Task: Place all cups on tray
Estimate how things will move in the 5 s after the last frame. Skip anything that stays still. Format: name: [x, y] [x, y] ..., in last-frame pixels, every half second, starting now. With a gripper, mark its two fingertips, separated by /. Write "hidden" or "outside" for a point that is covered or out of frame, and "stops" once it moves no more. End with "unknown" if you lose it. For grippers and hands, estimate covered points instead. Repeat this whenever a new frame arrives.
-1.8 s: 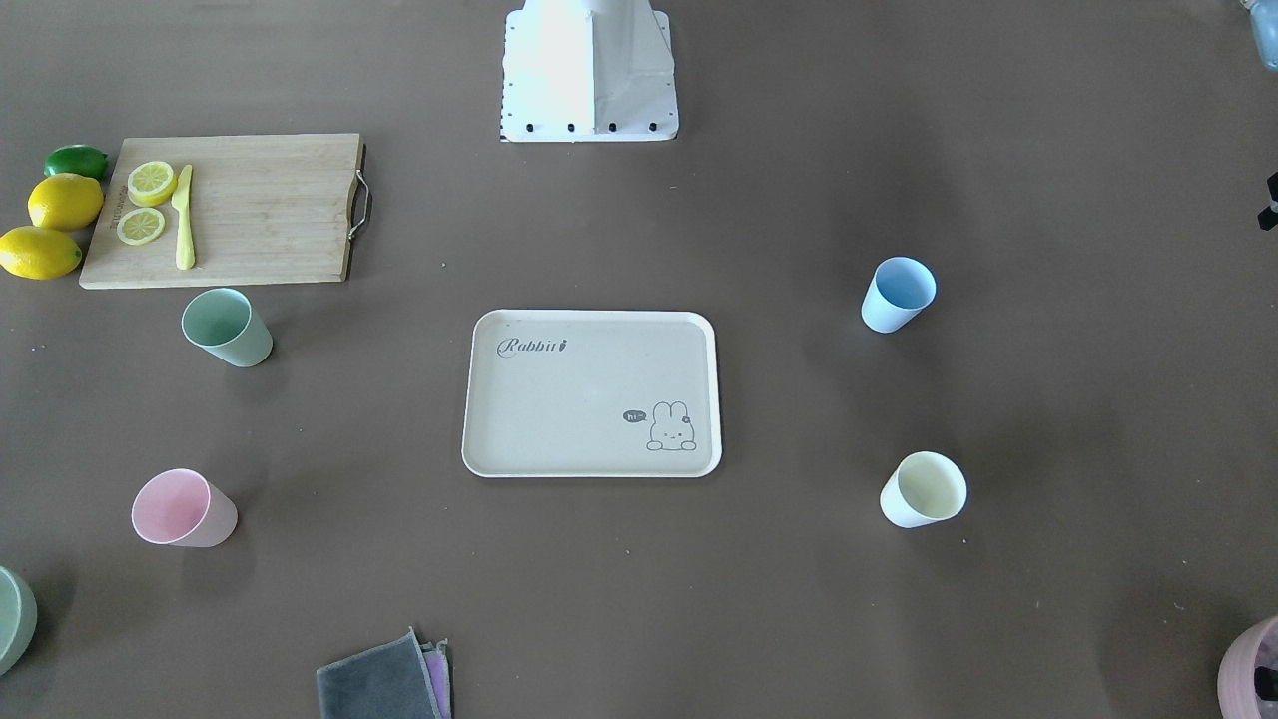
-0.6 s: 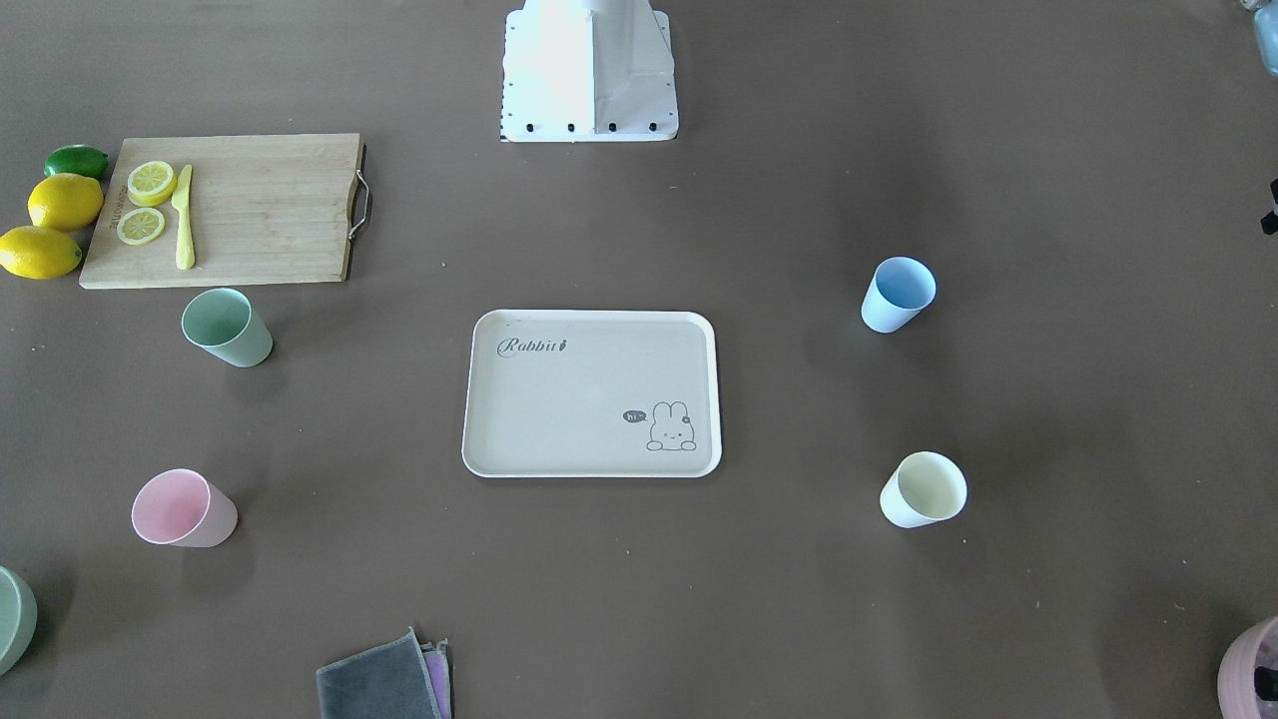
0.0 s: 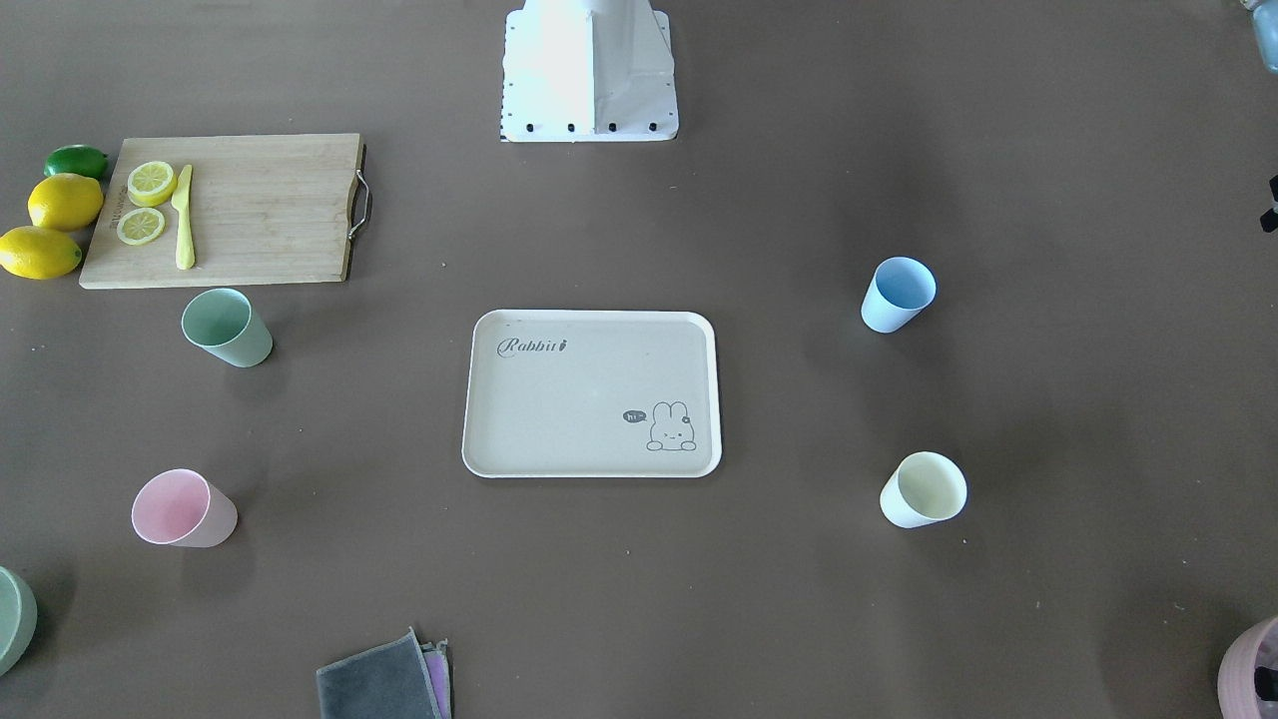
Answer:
green cup: [228, 328] [228, 328] [228, 328] [228, 328] [228, 328] [228, 328] [228, 328] [228, 328] [232, 328] [266, 329] [300, 329]
robot's left gripper: outside/[1268, 228] outside/[1267, 228] outside/[1267, 228] outside/[1266, 229] outside/[1265, 229] outside/[1248, 225] stops
robot's right gripper: outside outside outside outside outside outside [89, 285]/[21, 322] [175, 312]/[110, 346] [205, 325]/[147, 351] [209, 331]/[193, 338] [269, 338]/[267, 339]

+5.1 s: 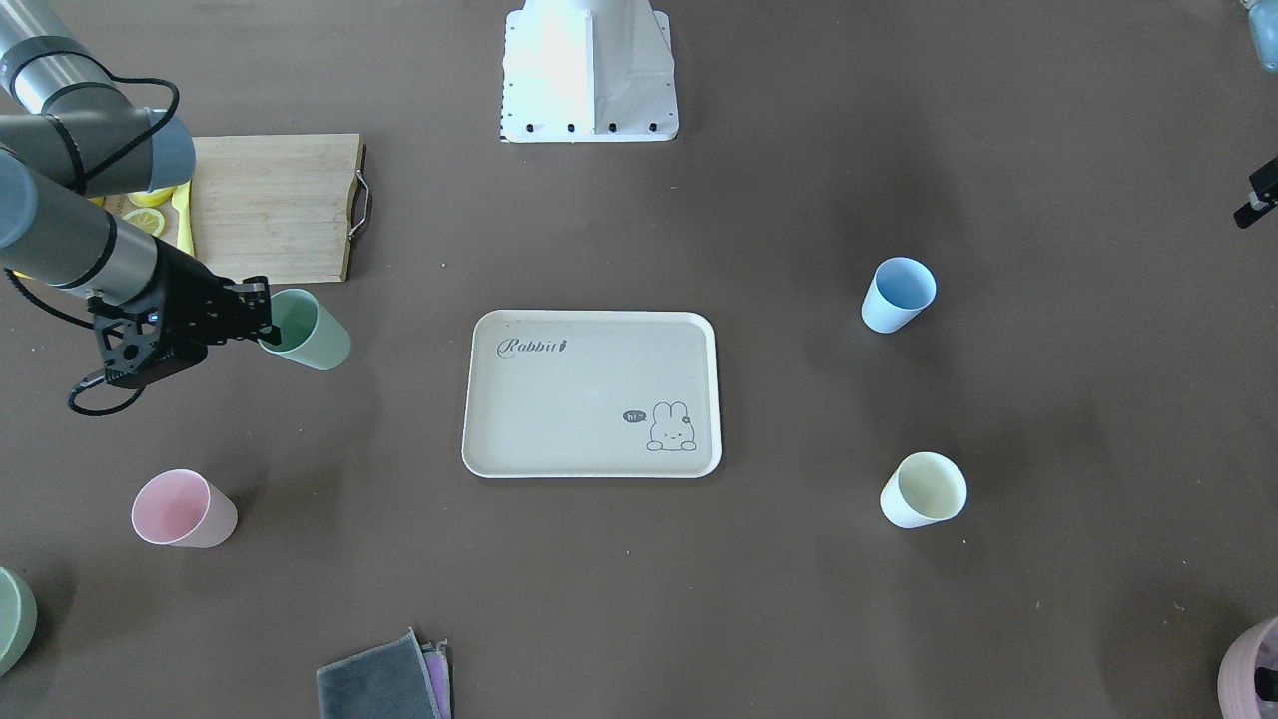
green cup: [304, 330] [375, 328] [447, 327] [505, 326] stops
blue cup: [899, 294] [899, 294] [899, 294] [899, 294] [899, 294] [862, 297] [790, 304] [718, 311] [692, 316] [667, 320] [647, 324]
pink cup: [184, 509] [184, 509] [184, 509] [184, 509] [184, 509] [184, 509] [184, 509] [184, 509] [185, 507] [187, 505] [211, 498]
robot's left gripper: outside/[1241, 225] outside/[1216, 238] [1178, 281]/[1111, 272] [1066, 284]/[1000, 275] [976, 298]/[915, 291] [942, 305]/[917, 302] [872, 305]/[870, 305] [749, 314]/[747, 314] [685, 325]/[683, 325] [693, 332]/[666, 329] [879, 393]/[797, 381]
robot's right gripper: [287, 339]/[284, 339] [437, 330]/[434, 331] [475, 323]/[472, 324] [476, 325]/[431, 335] [401, 327]/[333, 339] [385, 325]/[318, 337] [316, 363]/[251, 368] [177, 429]/[107, 432] [151, 485]/[85, 481] [167, 497]/[107, 493] [185, 489]/[173, 488]

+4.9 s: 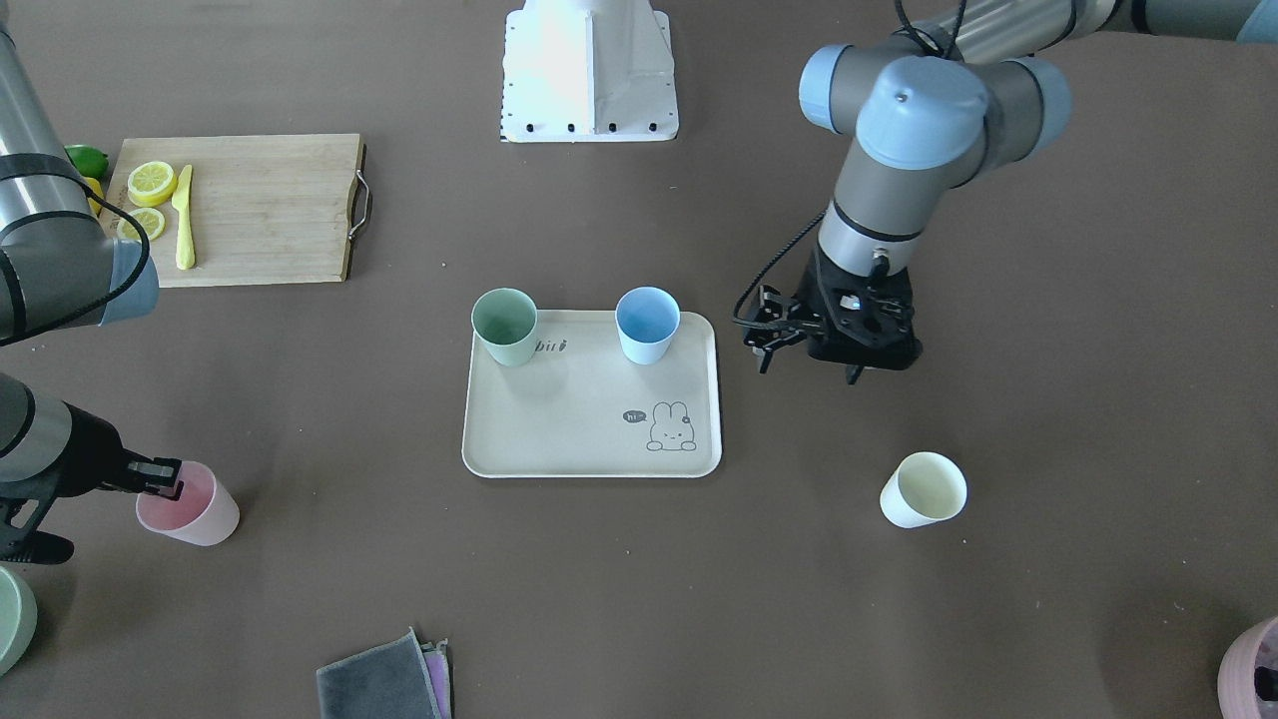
pink cup: [188, 503] [319, 473] [422, 436] [508, 393] [517, 396] [520, 403] stops
cream cup: [923, 489] [923, 489] [923, 489] [923, 489] [825, 453] [718, 412] [652, 386] stops
robot's left gripper: [838, 378]/[758, 367] [1013, 466]/[928, 455] [1027, 496]/[946, 487] [983, 493]/[930, 487] [907, 492]/[905, 492] [757, 426]/[754, 426] [682, 389]/[668, 388] [893, 394]/[815, 382] [1149, 335]/[1061, 317] outside/[1221, 284] outside/[1233, 263]
robot's right gripper: [183, 492]/[156, 490] [268, 475]/[265, 475] [425, 426]/[422, 426] [489, 388]/[486, 388] [501, 392]/[484, 392] [493, 404]/[420, 404] [395, 400]/[321, 404] [279, 381]/[204, 388] [80, 350]/outside outside outside

